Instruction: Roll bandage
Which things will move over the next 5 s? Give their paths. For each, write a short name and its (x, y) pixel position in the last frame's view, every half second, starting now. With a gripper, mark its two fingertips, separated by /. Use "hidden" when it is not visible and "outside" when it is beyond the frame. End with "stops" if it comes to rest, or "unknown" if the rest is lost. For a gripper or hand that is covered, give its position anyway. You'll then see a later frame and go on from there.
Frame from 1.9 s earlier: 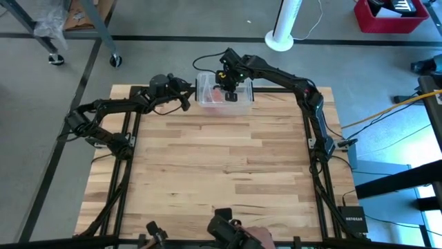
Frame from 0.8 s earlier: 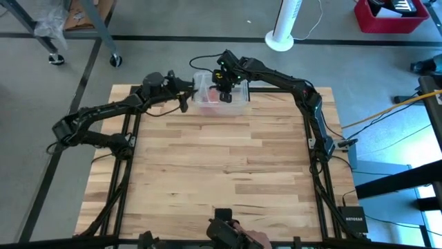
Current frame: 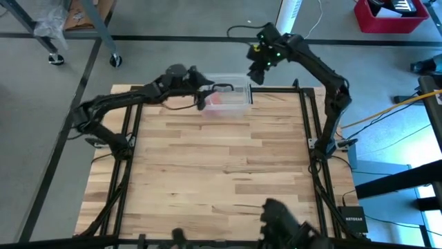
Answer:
clear plastic box: (223, 95) (223, 95) (223, 95) (223, 95) (222, 96) (221, 97) (221, 98) (217, 102) stops
clear lid with black handle: (223, 91) (223, 91) (223, 91) (223, 91) (222, 91) (220, 92) (220, 94) (217, 98) stops
robot's left gripper: (213, 84)/(214, 90) (234, 84)/(235, 90) (236, 87)/(237, 93) (236, 89)/(237, 95) (236, 89)/(237, 95) (236, 93)/(237, 99) (241, 93)/(242, 99) (241, 98)/(242, 103) (240, 99)/(241, 104) (241, 97)/(242, 103) (218, 94)/(218, 101)
robot's right gripper: (246, 77)/(248, 71) (260, 84)/(262, 81) (253, 95)/(255, 93) (248, 95)/(249, 94) (250, 91)/(250, 91) (246, 92)/(246, 92) (246, 92)/(246, 91) (242, 94)/(242, 94) (240, 97)/(240, 97) (246, 93)/(246, 93) (247, 87)/(247, 87)

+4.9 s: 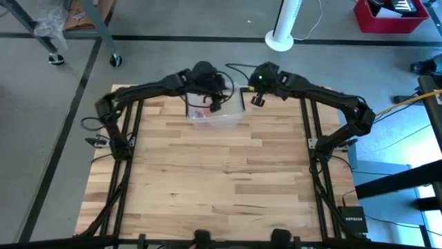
clear plastic box: (215, 104) (215, 101) (214, 95) stops
clear lid with black handle: (214, 100) (214, 97) (214, 89) stops
robot's left gripper: (230, 90)/(230, 97) (200, 102)/(202, 108) (193, 86)/(196, 92) (196, 85)/(199, 91) (200, 82)/(203, 89) (192, 119)/(192, 120) (180, 132)/(180, 132) (176, 135)/(176, 136) (172, 134)/(172, 134) stops
robot's right gripper: (257, 84)/(257, 83) (229, 102)/(229, 102) (229, 94)/(229, 94) (234, 85)/(234, 85) (237, 81)/(238, 80) (248, 116)/(248, 116) (262, 126)/(262, 126) (268, 129)/(269, 129) stops

